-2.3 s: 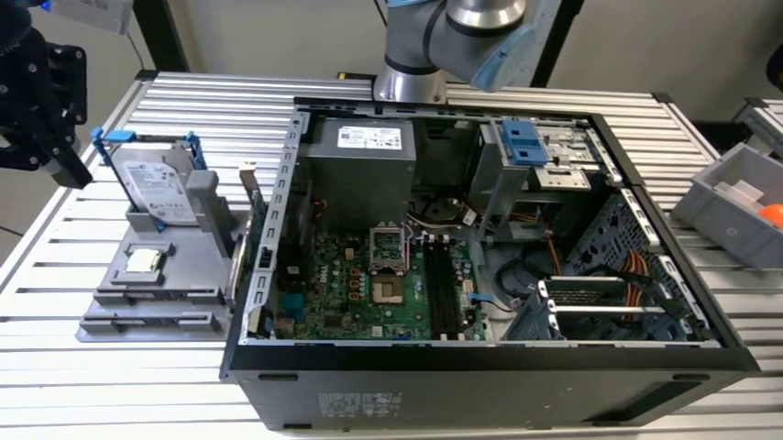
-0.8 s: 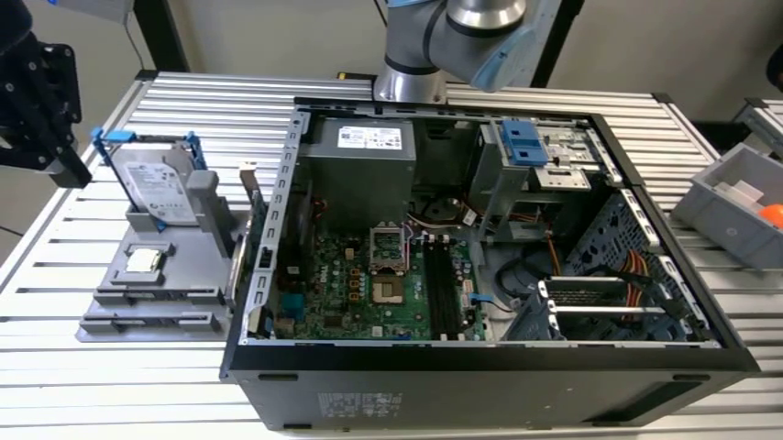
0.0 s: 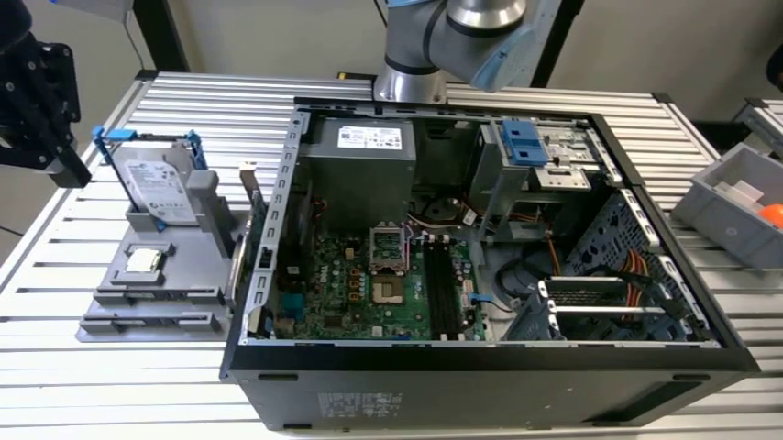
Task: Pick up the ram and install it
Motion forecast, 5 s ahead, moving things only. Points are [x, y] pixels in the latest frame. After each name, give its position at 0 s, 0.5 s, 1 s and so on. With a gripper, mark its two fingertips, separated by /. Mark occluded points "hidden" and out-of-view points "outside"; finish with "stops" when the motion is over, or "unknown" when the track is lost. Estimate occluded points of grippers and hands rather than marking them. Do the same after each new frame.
gripper: [77, 180]/[77, 180] [77, 180]/[77, 180] [90, 134]/[44, 208] [90, 134]/[44, 208] [90, 134]/[44, 208] [90, 134]/[44, 208] [90, 134]/[44, 208] [90, 134]/[44, 208] [90, 136]/[45, 210] stops

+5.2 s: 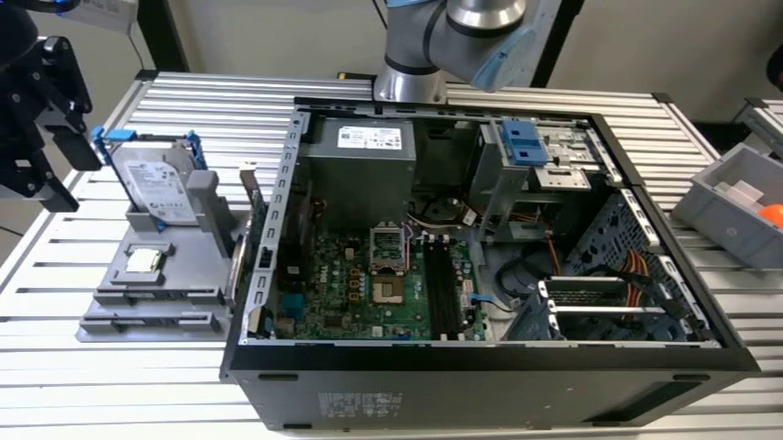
gripper: [91, 143]/[47, 217] [90, 147]/[47, 222] [91, 149]/[48, 225] [92, 152]/[50, 227] [92, 152]/[50, 228] [93, 153]/[51, 228] [94, 156]/[53, 231] [96, 159]/[55, 234] [98, 162]/[58, 237] [100, 165]/[60, 240] [101, 168]/[62, 243]

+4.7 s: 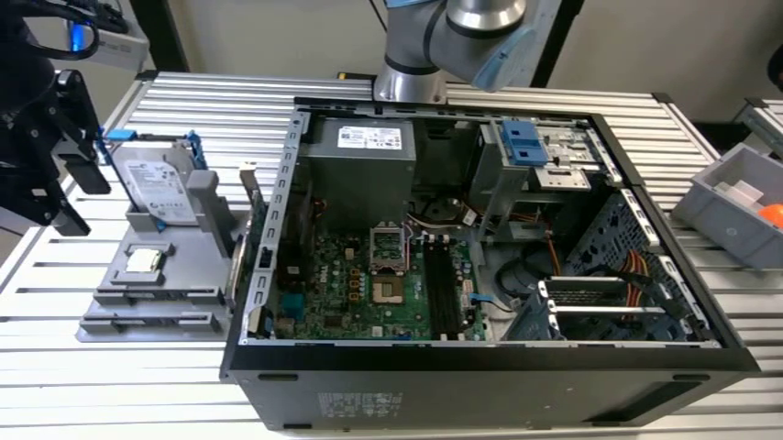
gripper: [100, 166]/[61, 241] [102, 169]/[63, 244] [103, 172]/[64, 246] [104, 174]/[66, 248] [105, 176]/[68, 251] [107, 179]/[69, 253] [108, 181]/[71, 255] [109, 183]/[73, 257] [111, 186]/[74, 260] [112, 189]/[77, 263] [114, 192]/[79, 265]

